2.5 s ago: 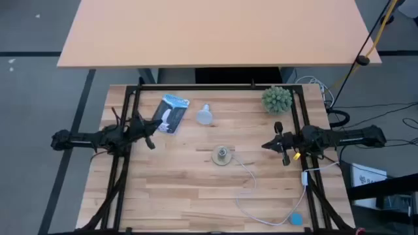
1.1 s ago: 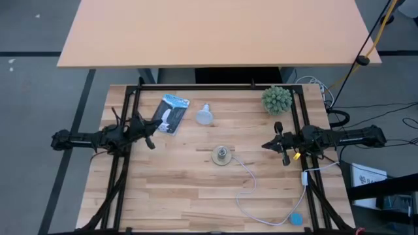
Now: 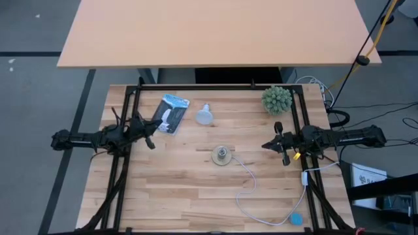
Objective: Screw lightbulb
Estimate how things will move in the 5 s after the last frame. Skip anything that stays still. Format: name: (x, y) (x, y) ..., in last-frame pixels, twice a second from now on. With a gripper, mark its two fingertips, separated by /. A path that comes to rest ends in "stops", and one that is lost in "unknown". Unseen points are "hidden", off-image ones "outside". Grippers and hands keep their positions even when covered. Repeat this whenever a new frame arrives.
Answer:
robot's left gripper: (162, 121)/(162, 121) (162, 121)/(162, 121) (162, 121)/(162, 121) (162, 121)/(162, 121) (162, 121)/(162, 121) (162, 121)/(162, 121) (163, 122)/(163, 122) (161, 118)/(164, 124) (161, 115)/(165, 122) (181, 101)/(186, 109) (194, 100)/(197, 107)

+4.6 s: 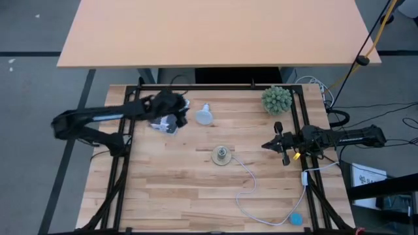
white light bulb: (204, 115) (206, 116) (210, 119) (213, 119) (214, 117) (216, 116) (217, 112) (219, 105) (213, 106) (202, 126) (203, 124)
robot's left gripper: (186, 100)/(190, 108) (195, 103)/(198, 110) (203, 125)/(204, 132) (206, 113)/(205, 122) (208, 109)/(208, 117) (210, 110)/(209, 118) (212, 111)/(212, 118) (212, 111)/(213, 115) (209, 99)/(210, 105) (199, 134)/(199, 140) (207, 129)/(208, 135)

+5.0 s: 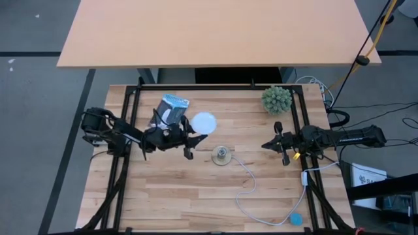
white light bulb: (203, 124) (208, 128) (211, 131) (214, 132) (227, 138) (232, 146) (230, 146) (229, 146) (225, 147) (220, 148) (219, 146)
robot's left gripper: (207, 129)/(208, 135) (210, 133)/(211, 139) (210, 135)/(211, 141) (211, 135)/(211, 141) (227, 144)/(227, 150) (229, 148)/(229, 154) (229, 149)/(229, 154) (228, 148)/(229, 155) (228, 148)/(229, 156) (227, 148)/(227, 156) (222, 146)/(223, 154)
robot's right gripper: (262, 146)/(262, 146) (262, 145)/(262, 145) (261, 140)/(261, 140) (254, 145)/(254, 145) (239, 148)/(239, 148) (234, 154)/(234, 152) (232, 156)/(233, 149) (230, 152)/(231, 145) (230, 152)/(231, 145) (226, 154)/(227, 147) (226, 154)/(227, 147)

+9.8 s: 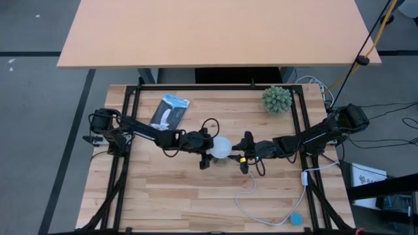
robot's left gripper: (219, 146)/(220, 155) (219, 146)/(220, 156) (219, 147)/(220, 157) (218, 147)/(219, 156) (214, 146)/(215, 155) (205, 145)/(207, 153) (203, 143)/(205, 150) (211, 155)/(211, 155) (212, 162)/(212, 162) (217, 158)/(217, 158) (218, 154)/(218, 154)
robot's right gripper: (228, 155)/(229, 149) (228, 155)/(230, 149) (228, 155)/(229, 149) (228, 155)/(230, 149) (229, 156)/(230, 149) (234, 161)/(236, 156) (236, 156)/(237, 155) (236, 148)/(236, 148) (234, 144)/(234, 144) (226, 146)/(226, 146) (226, 149)/(226, 149)

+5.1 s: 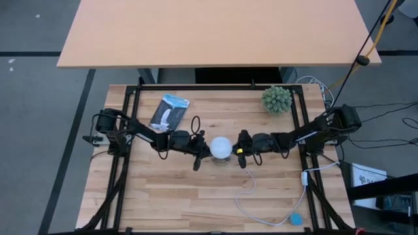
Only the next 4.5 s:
white light bulb: (221, 148) (221, 148) (221, 147) (221, 146) (221, 148) (220, 156) (205, 187) (200, 210) (199, 217) (199, 220)
robot's left gripper: (218, 154)/(218, 154) (218, 154)/(218, 154) (218, 154)/(218, 154) (218, 153)/(218, 153) (218, 153)/(218, 153) (218, 152)/(218, 152) (218, 150)/(218, 150) (213, 146)/(213, 146) (211, 147)/(211, 148) (212, 144)/(212, 154)
robot's right gripper: (226, 150)/(226, 150) (226, 148)/(226, 148) (226, 151)/(226, 151) (227, 147)/(227, 147) (226, 150)/(226, 150) (226, 154)/(226, 154) (226, 152)/(226, 152) (229, 154)/(229, 154) (232, 156)/(232, 156) (232, 156)/(232, 156)

